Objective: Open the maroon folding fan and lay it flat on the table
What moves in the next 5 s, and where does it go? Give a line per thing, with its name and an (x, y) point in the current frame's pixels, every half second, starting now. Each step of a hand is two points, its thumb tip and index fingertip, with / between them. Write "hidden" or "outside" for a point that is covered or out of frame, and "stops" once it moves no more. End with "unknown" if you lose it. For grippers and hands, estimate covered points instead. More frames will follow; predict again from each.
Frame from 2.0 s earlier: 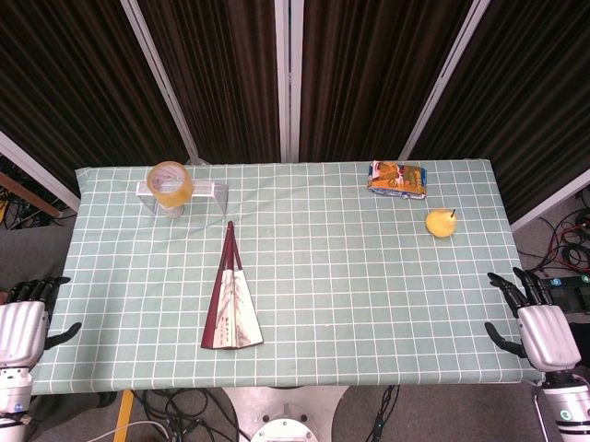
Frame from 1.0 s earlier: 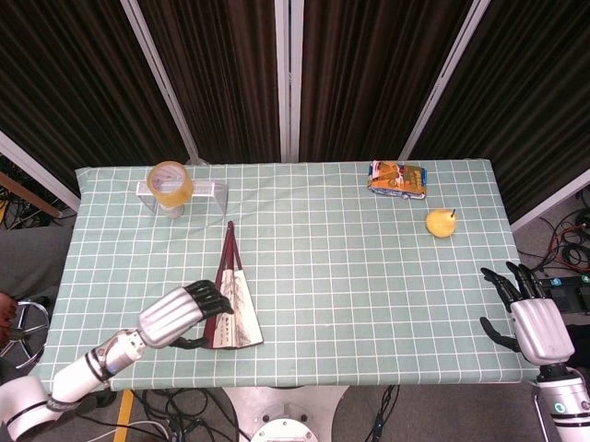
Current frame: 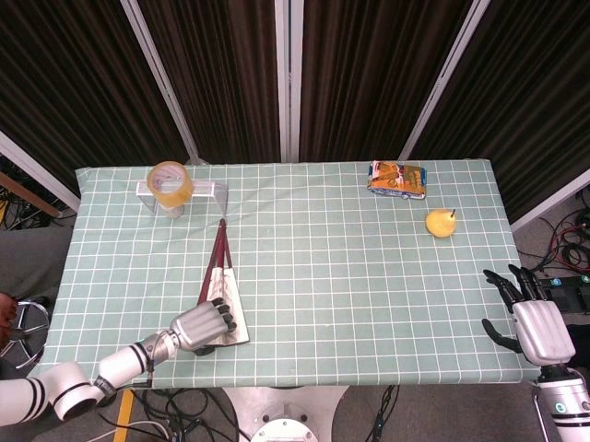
maroon folding fan: (219, 299) (171, 294) (168, 296) (168, 296) (170, 298) (182, 308) (186, 310) (186, 310) (186, 310) (185, 309) (176, 302)
left robot hand: (214, 349)/(235, 326) (174, 345)/(189, 318) (183, 323)/(193, 295) (176, 259)/(172, 228) (191, 261)/(183, 235) (219, 279)/(218, 251) (228, 286)/(231, 255) (217, 284)/(225, 256) (213, 285)/(223, 260) (213, 285)/(220, 265) (211, 285)/(217, 267)
right robot hand: (483, 320)/(484, 271) (478, 320)/(479, 272) (482, 323)/(483, 274) (490, 323)/(491, 274) (492, 323)/(495, 274) (493, 323)/(497, 273) (496, 320)/(500, 271) (508, 311)/(512, 260) stops

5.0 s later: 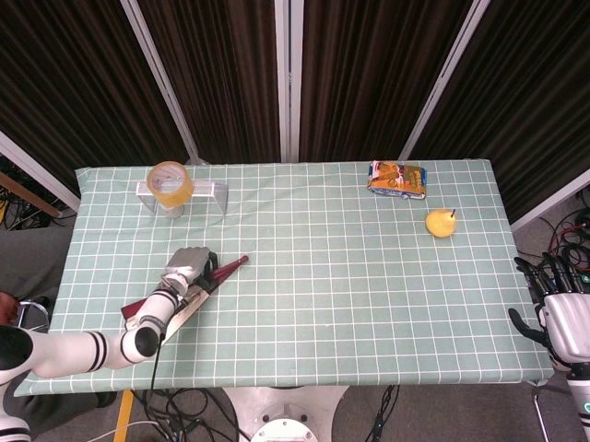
maroon folding fan: (176, 302) (170, 296) (191, 274) (223, 261) (248, 260) (258, 262) (260, 257) (262, 250) (266, 244) (267, 239) (264, 247)
left robot hand: (211, 285)/(217, 267) (205, 273)/(209, 255) (208, 248)/(205, 227) (232, 246)/(230, 223) (257, 253)/(255, 229) (264, 256)/(258, 231) (252, 254)/(240, 230) (235, 253)/(232, 231) (223, 254)/(223, 234) (208, 259)/(215, 239) (211, 260)/(217, 245)
right robot hand: (510, 309)/(515, 259) (494, 310)/(495, 260) (457, 312)/(452, 263) (370, 307)/(357, 261) (312, 294)/(299, 248) (286, 279)/(280, 242) (291, 261)/(285, 241) (311, 250)/(304, 235) (331, 240)/(323, 228) (353, 243)/(344, 232) (374, 250)/(365, 240)

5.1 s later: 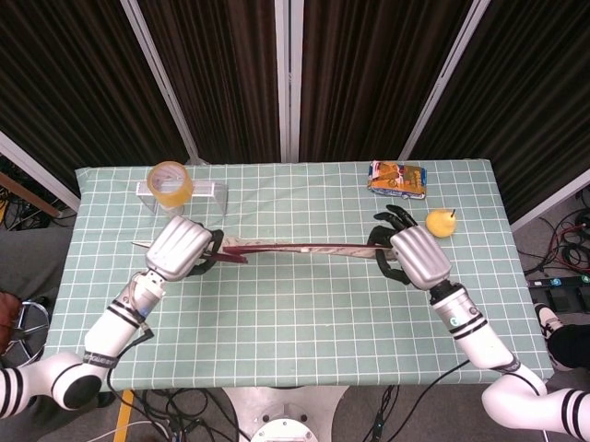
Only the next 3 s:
maroon folding fan: (263, 249) (275, 250) (288, 255) (324, 274) (333, 280) (336, 286) (332, 287)
left robot hand: (213, 261)/(218, 246) (224, 272)/(236, 250) (226, 282)/(243, 256) (223, 293)/(251, 252) (211, 283)/(233, 234) (174, 268)/(175, 211) (106, 274)/(90, 219)
right robot hand: (378, 251)/(369, 241) (393, 251)/(383, 240) (401, 254)/(392, 240) (422, 284)/(409, 255) (440, 299)/(425, 267) (446, 308)/(435, 251) (459, 293)/(454, 236)

